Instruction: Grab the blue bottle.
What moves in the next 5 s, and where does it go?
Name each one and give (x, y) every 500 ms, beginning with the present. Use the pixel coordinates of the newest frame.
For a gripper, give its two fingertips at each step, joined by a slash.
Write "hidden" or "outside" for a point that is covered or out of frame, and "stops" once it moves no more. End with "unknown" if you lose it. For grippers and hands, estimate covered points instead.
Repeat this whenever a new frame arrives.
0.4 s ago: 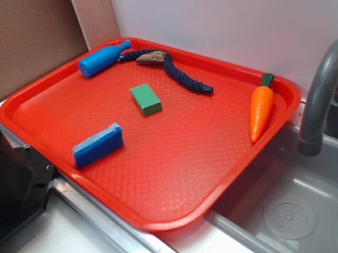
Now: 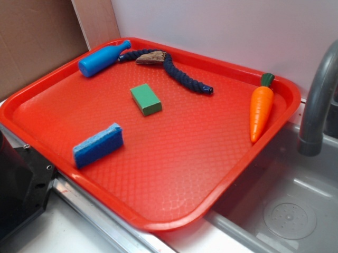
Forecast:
blue plastic bottle: (101, 59) (101, 59) (101, 59) (102, 59) (105, 59) (105, 59) (104, 61) (82, 33) hidden hidden hidden
robot's right gripper: outside (51, 24)/(78, 35) (78, 50)/(101, 62) (97, 52)/(119, 63) (98, 60)/(117, 71) (100, 62)/(117, 73) (99, 64)/(113, 73) (79, 28)/(95, 34) outside outside outside

